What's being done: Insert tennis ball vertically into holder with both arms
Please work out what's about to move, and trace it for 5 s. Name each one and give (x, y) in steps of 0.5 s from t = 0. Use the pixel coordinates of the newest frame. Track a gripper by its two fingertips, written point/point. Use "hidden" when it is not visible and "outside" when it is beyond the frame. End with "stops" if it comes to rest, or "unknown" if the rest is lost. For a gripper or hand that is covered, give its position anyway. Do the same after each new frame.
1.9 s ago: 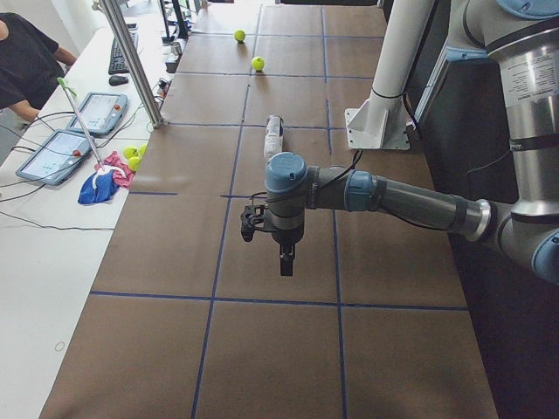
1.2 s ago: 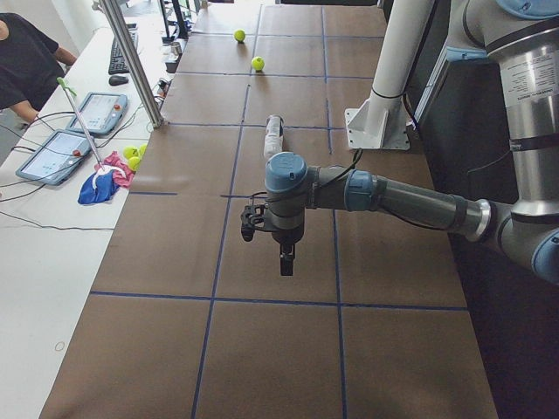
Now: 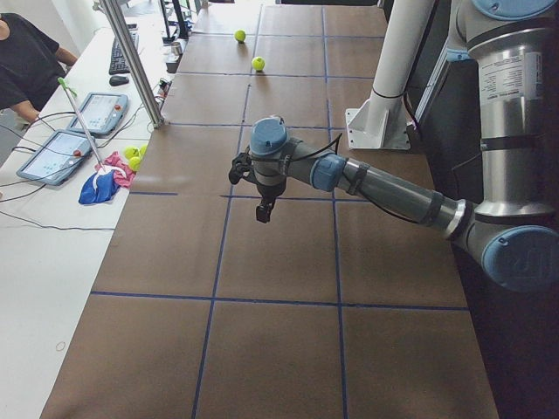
robot's left gripper: (267, 220)/(278, 195) (252, 164)/(271, 149) (267, 133)/(287, 126) (276, 119)/(296, 118) (265, 111)/(285, 114) (265, 114)/(285, 117) (266, 119)/(285, 122) (267, 123)/(286, 126) (265, 124)/(284, 128) (265, 127)/(284, 131) (265, 130)/(283, 133)

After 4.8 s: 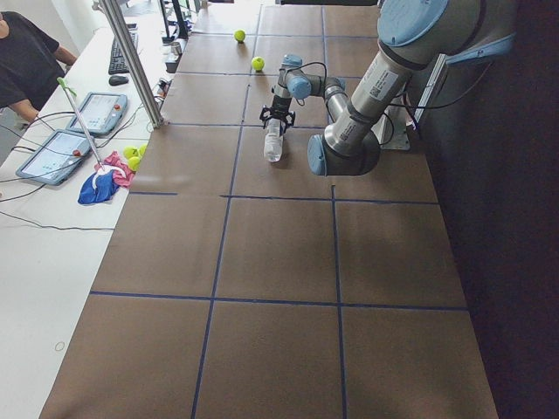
clear tennis ball can: (273, 138) (273, 138) (271, 131) (266, 105) (264, 87) (266, 85) (271, 92) (276, 99) stops
robot's left gripper: (265, 129)/(283, 133) (265, 130)/(281, 133) (263, 124)/(277, 127) (255, 89)/(270, 91) (251, 67)/(265, 64) (254, 70)/(267, 63) (260, 80)/(273, 72) (265, 88)/(277, 80) stops
robot's right gripper: (284, 3)/outside (284, 3)/outside (284, 3)/outside (283, 4)/outside (282, 7)/(279, 2) (275, 15)/(270, 9) (267, 23)/(264, 17) (260, 33)/(257, 26) (259, 47)/(258, 39) (261, 57)/(259, 48) (263, 64)/(261, 54)

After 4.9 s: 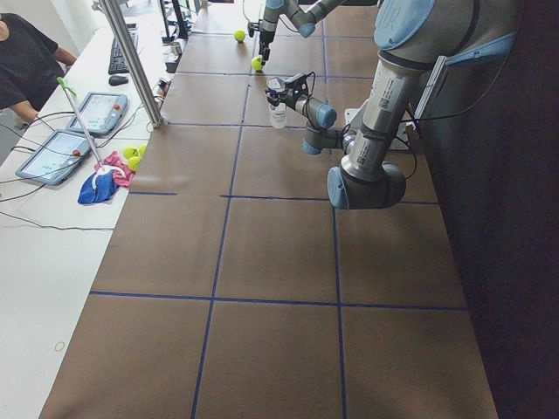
yellow tennis ball: (258, 63) (258, 63) (258, 63) (258, 60) (258, 57) (261, 55) (271, 60) (280, 65) (285, 69) (286, 71) (287, 74)
robot's right gripper: (263, 64)/(261, 54) (259, 67)/(257, 57) (259, 68)/(257, 58) (259, 68)/(257, 60) (256, 64)/(255, 57) (263, 59)/(263, 54) (274, 61)/(275, 58) (282, 70)/(283, 66) (287, 75)/(287, 72) (288, 78)/(288, 74) (287, 80)/(287, 76)

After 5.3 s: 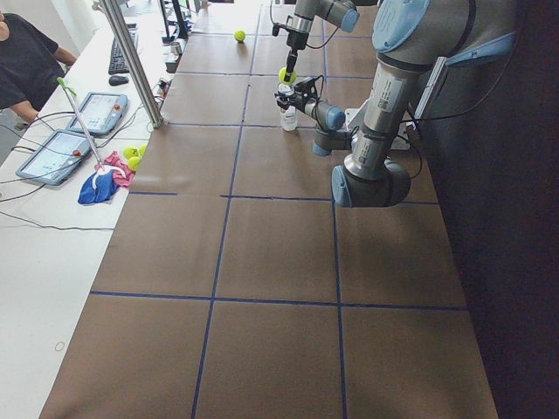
yellow tennis ball: (287, 75) (289, 120) stops
robot's right gripper: (286, 81)/(287, 77) (286, 80)/(287, 75) (276, 73)/(277, 67) (259, 57)/(259, 49) (247, 51)/(247, 41) (238, 42)/(238, 30) (233, 37)/(232, 27) (238, 33)/(236, 23) (240, 34)/(238, 23) (241, 36)/(239, 24) (243, 40)/(240, 28)

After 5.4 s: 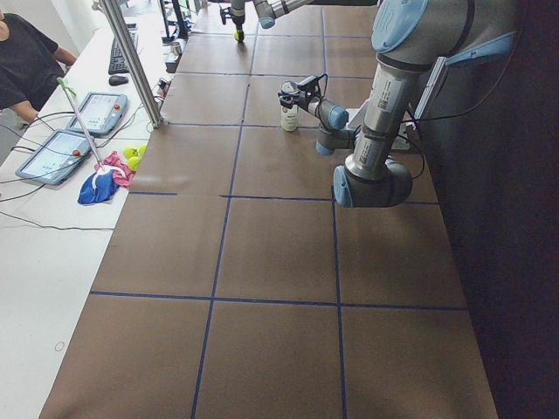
yellow tennis ball: (239, 36) (242, 35) (244, 34) (251, 37) (267, 52) (283, 66) (290, 78) (289, 87) (289, 102) (289, 110) (289, 110)
robot's left gripper: (279, 94)/(295, 85) (279, 94)/(295, 85) (279, 94)/(295, 85) (279, 94)/(295, 85) (279, 95)/(295, 85) (279, 95)/(295, 86) (279, 95)/(295, 86) (279, 95)/(295, 86) (279, 94)/(295, 85) (280, 84)/(296, 74) (280, 77)/(297, 67)
robot's right gripper: (242, 40)/(239, 29) (236, 38)/(234, 29) (234, 31)/(232, 24) (254, 43)/(254, 38) (277, 61)/(279, 58) (287, 73)/(290, 70) (287, 77)/(290, 74) (287, 77)/(290, 73) (286, 76)/(290, 71) (286, 76)/(290, 71) (276, 65)/(281, 62)

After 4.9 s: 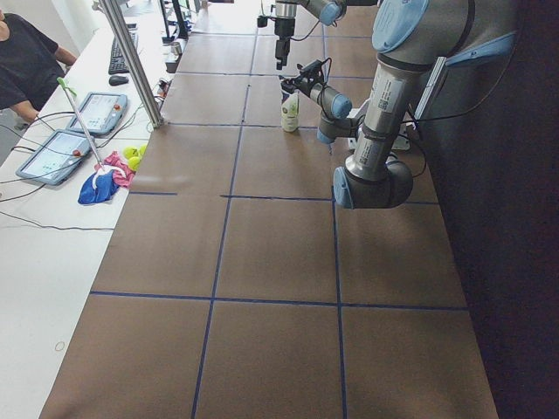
robot's left gripper: (280, 77)/(297, 66) (279, 76)/(296, 65) (262, 84)/(278, 73) (232, 96)/(247, 83) (211, 122)/(224, 110) (195, 155)/(209, 142) (186, 183)/(201, 166) (186, 222)/(202, 202) (199, 259)/(212, 233) (219, 297)/(225, 265) (241, 314)/(244, 281)
robot's right gripper: (279, 69)/(284, 65) (255, 41)/(263, 39) (242, 24)/(249, 21) (238, 24)/(243, 18) (241, 22)/(244, 14) (251, 18)/(251, 10) (256, 10)/(254, 3) (260, 8)/(258, 0) (263, 6)/outside (267, 6)/outside (272, 5)/outside

